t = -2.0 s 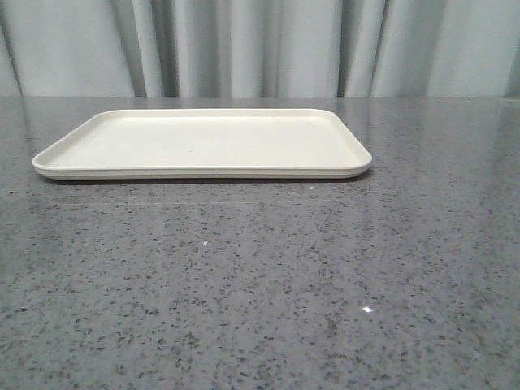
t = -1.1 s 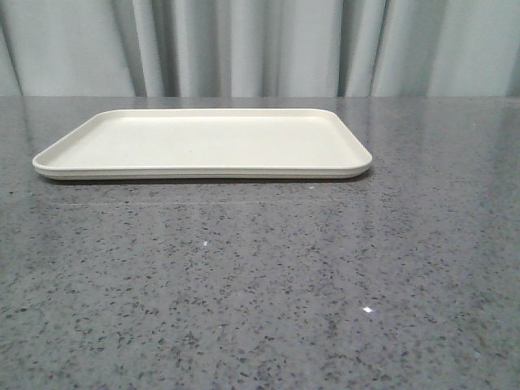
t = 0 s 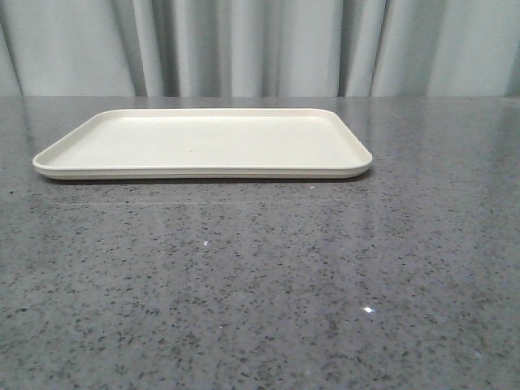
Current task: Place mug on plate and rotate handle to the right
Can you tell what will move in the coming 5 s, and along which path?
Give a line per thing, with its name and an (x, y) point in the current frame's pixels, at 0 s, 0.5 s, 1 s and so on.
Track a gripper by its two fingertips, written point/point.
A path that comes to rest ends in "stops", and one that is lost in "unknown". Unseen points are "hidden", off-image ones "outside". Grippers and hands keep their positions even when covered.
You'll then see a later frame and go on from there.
white smiley mug with black handle: hidden hidden hidden hidden hidden hidden hidden hidden hidden (37, 26) (105, 60)

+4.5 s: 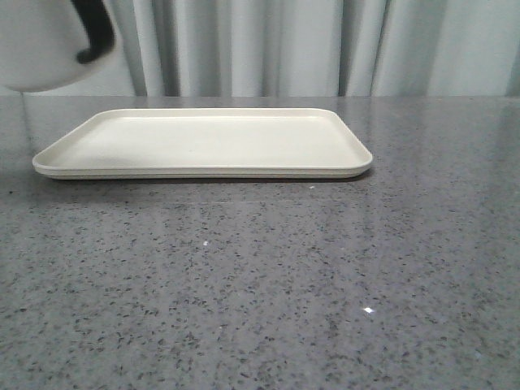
white smiley mug with black handle: (37, 26) (105, 60) (173, 94) (201, 109) (204, 111) stops
left gripper: outside outside (151, 90)/(164, 85) (149, 89)/(167, 84) (140, 85)/(182, 76) (119, 49)/(171, 39) (102, 15)/(155, 4) outside outside outside outside

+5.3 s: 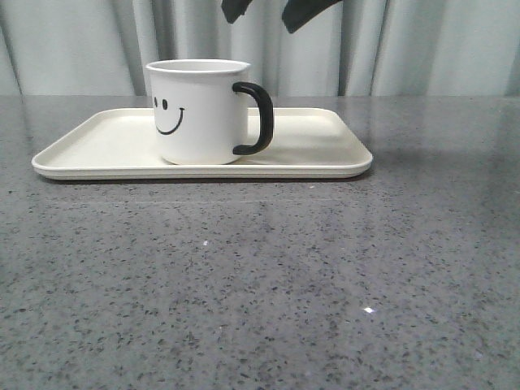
white smiley mug with black handle: (206, 112) (206, 112) (206, 111) (207, 98) (207, 75) (208, 61) (208, 85) (207, 105) (206, 112) stops
right gripper: (230, 23)/(290, 32) (229, 48)/(272, 56) (229, 74)/(255, 80) (224, 69)/(241, 73) (216, 43)/(229, 47) (210, 27)/(219, 30) (207, 54)/(216, 57) (204, 78)/(214, 80) (203, 85)/(216, 87) (200, 85)/(220, 86) outside

